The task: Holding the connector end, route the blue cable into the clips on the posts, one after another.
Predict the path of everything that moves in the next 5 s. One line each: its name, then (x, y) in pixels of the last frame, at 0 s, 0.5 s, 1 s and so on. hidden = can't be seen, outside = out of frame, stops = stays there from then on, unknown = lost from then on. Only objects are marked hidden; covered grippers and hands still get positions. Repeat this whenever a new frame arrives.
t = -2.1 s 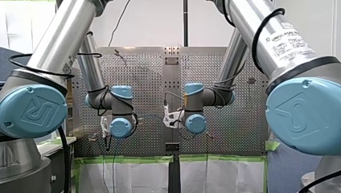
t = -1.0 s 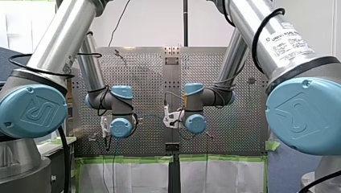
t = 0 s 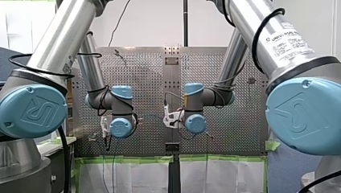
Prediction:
blue cable: (120, 145) (120, 145) (120, 145) (120, 145) (120, 146) (119, 148) (119, 149) (119, 151) (119, 151) (116, 144) (114, 136)
robot's left gripper: (134, 118) (134, 118) (134, 118) (134, 118) (134, 118) (132, 126) (131, 127) (131, 127) (131, 125) (128, 117) (127, 106)
robot's right gripper: (182, 114) (182, 114) (182, 114) (182, 114) (182, 114) (181, 114) (182, 115) (188, 134) (190, 139) (183, 121) (173, 96)

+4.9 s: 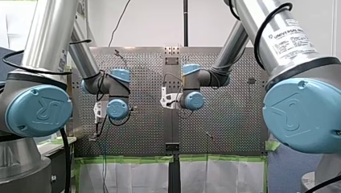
blue cable: (114, 138) (113, 129) (111, 121) (106, 115) (104, 111) (104, 109) (100, 107) (96, 106) stops
robot's left gripper: (127, 109) (125, 92) (120, 72) (118, 63) (115, 59) (114, 55) (111, 48) (108, 49) stops
robot's right gripper: (174, 101) (170, 82) (170, 82) (163, 78) (156, 69) (150, 60) (145, 60) (146, 50) (144, 46) (144, 48) (142, 54)

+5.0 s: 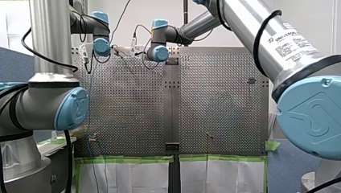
robot's left gripper: (106, 50) (107, 51) (107, 52) (108, 53) (108, 54) (109, 53) (109, 58) (108, 59) (109, 57) (106, 62) (106, 70)
robot's right gripper: (142, 54) (144, 56) (145, 57) (147, 57) (150, 57) (151, 59) (153, 59) stops

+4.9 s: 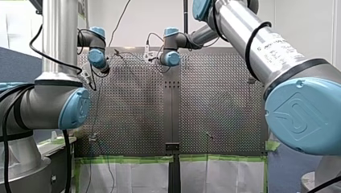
robot's left gripper: (106, 68) (107, 66) (107, 56) (109, 54) (113, 52) (113, 50) (114, 47) (114, 48) (114, 48) (116, 48) (123, 47)

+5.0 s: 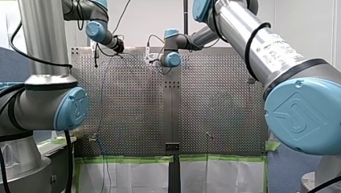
robot's left gripper: (123, 47) (128, 47) (130, 51) (132, 54) (131, 57) (129, 55) (128, 55) (128, 56) (128, 56) (128, 56) (131, 57)

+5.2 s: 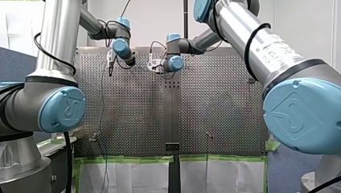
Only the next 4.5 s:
robot's left gripper: (133, 61) (138, 68) (142, 71) (146, 76) (148, 86) (153, 101) (155, 104) (158, 110) (166, 117) (170, 117)
robot's right gripper: (158, 69) (162, 77) (167, 85) (171, 90) (173, 93) (174, 98) (176, 105) (180, 110) (183, 116) (189, 123)

